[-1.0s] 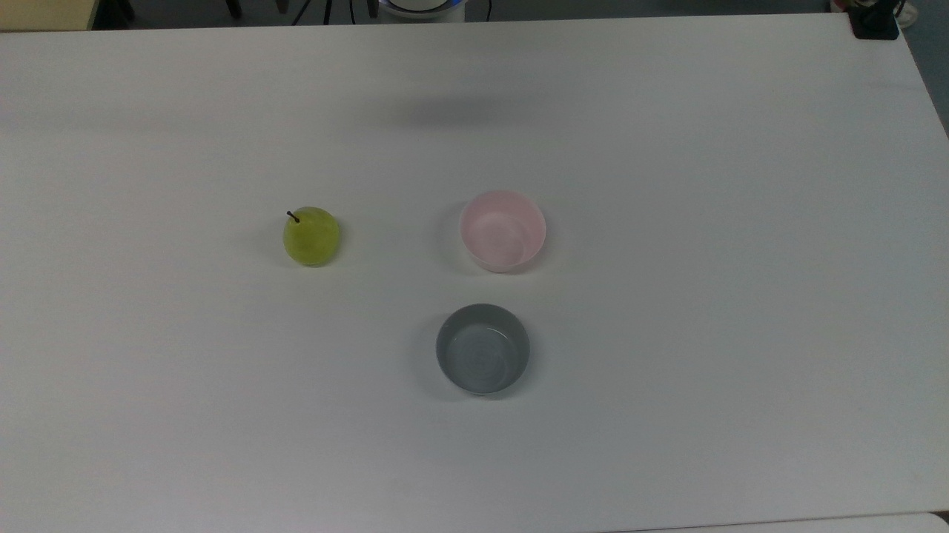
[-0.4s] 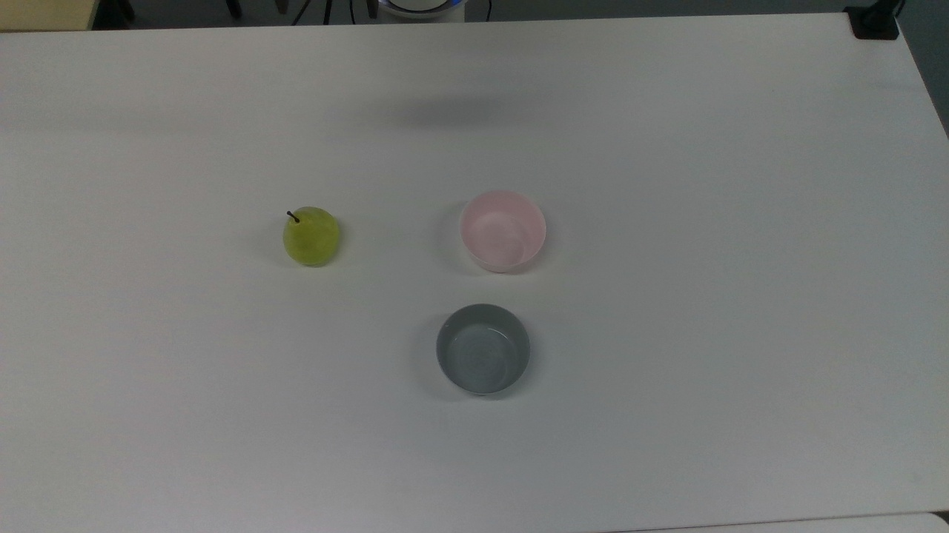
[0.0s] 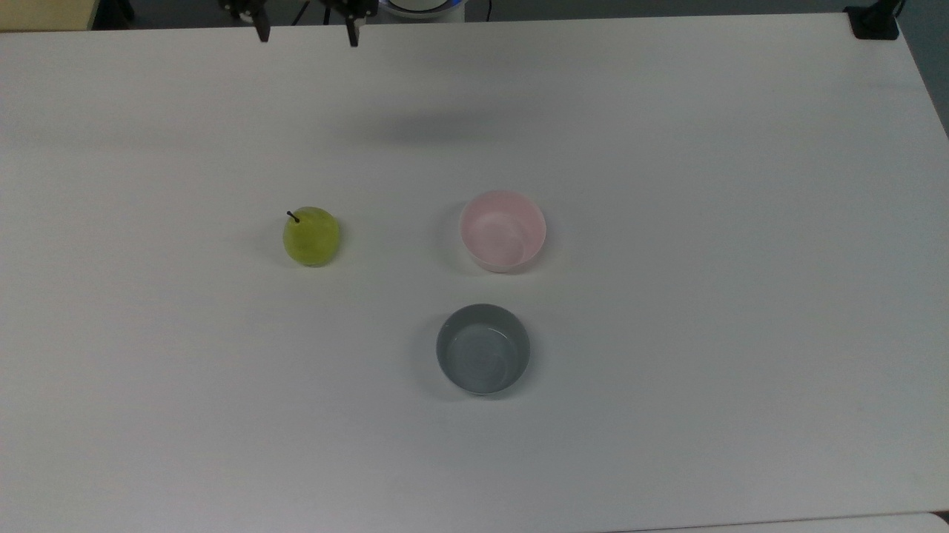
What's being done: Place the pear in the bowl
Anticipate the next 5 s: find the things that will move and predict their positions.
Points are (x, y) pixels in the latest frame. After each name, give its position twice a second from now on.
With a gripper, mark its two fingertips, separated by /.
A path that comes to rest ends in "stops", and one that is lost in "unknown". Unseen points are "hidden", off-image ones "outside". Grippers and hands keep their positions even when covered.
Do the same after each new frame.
green pear: (311, 237) (311, 237) (311, 237) (311, 237) (316, 240) (306, 232) (290, 191) (377, 175) (492, 176) (515, 206) (507, 219)
black two-finger gripper: (264, 41)/(354, 46) (237, 129)/(322, 126) (245, 195)/(323, 193) (268, 230)/(341, 228) (285, 239)/(342, 239) (275, 230)/(336, 236) (255, 188)/(322, 195) (343, 172)/(410, 180) (461, 176)/(525, 179) (483, 204)/(544, 207) (480, 217)/(536, 219)

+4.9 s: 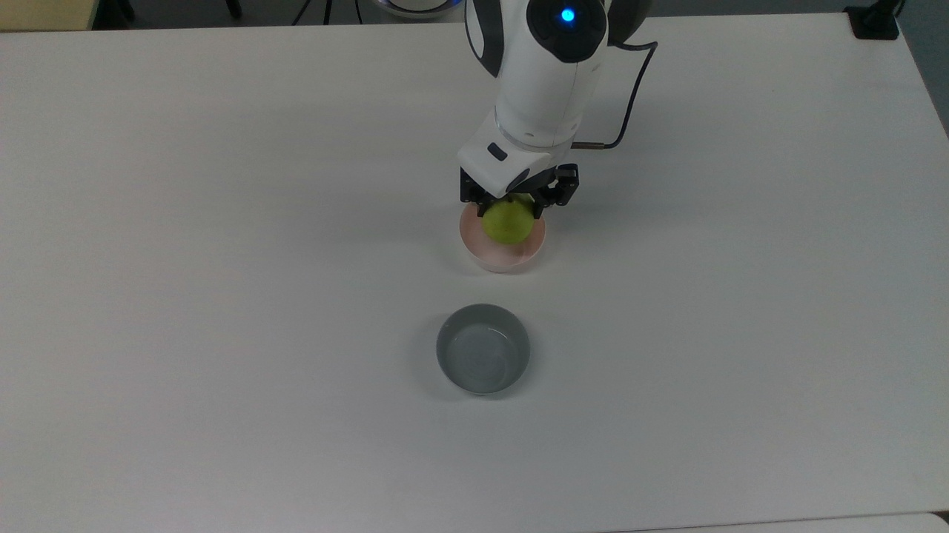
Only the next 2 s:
green pear: (507, 219) (506, 224) (505, 237) stops
black two-finger gripper: (480, 216)/(537, 219) (477, 219)/(534, 222) (469, 217)/(539, 220) (447, 194)/(522, 198) (380, 117)/(464, 120)

